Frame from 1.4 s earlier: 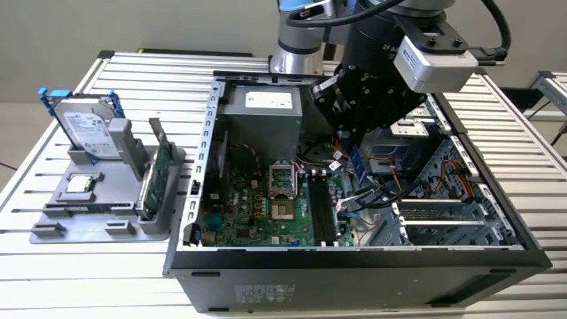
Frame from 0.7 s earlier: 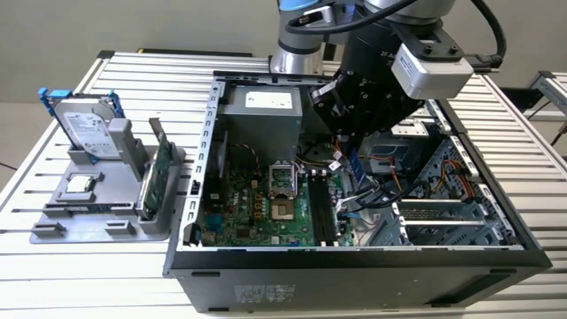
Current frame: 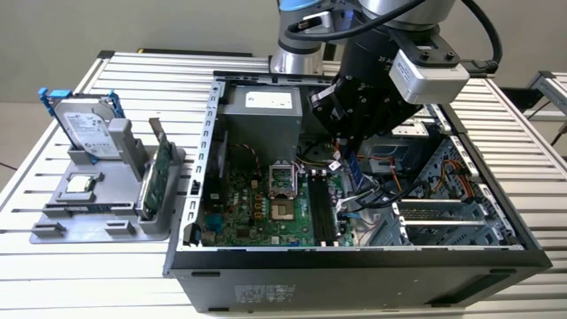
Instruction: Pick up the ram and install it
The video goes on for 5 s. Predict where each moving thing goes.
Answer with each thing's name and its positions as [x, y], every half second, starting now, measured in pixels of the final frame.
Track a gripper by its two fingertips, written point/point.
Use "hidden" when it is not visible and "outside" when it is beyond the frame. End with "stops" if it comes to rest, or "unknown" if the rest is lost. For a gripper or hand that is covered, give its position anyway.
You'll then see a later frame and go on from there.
blue RAM stick: [346, 153] [346, 155] [347, 157] [347, 158] [348, 160] [348, 161] [348, 163] stops
gripper: [346, 154]/[346, 154] [346, 156]/[346, 156] [345, 158]/[345, 158] [345, 160]/[345, 160] [345, 162]/[345, 162] [347, 163]/[347, 163] [349, 164]/[349, 164] stops

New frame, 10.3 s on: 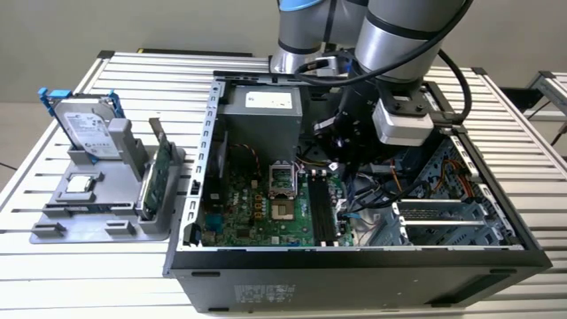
blue RAM stick: [345, 175] [344, 176] [343, 177] [343, 179] [342, 181] [341, 183] [341, 184] [340, 186] [339, 188] stops
gripper: [345, 177]/[345, 177] [345, 178]/[345, 178] [344, 181]/[344, 181] [344, 183]/[344, 183] [343, 184]/[343, 184] [343, 186]/[343, 186] [342, 187]/[342, 187] [342, 188]/[342, 188] [341, 191]/[341, 191] stops

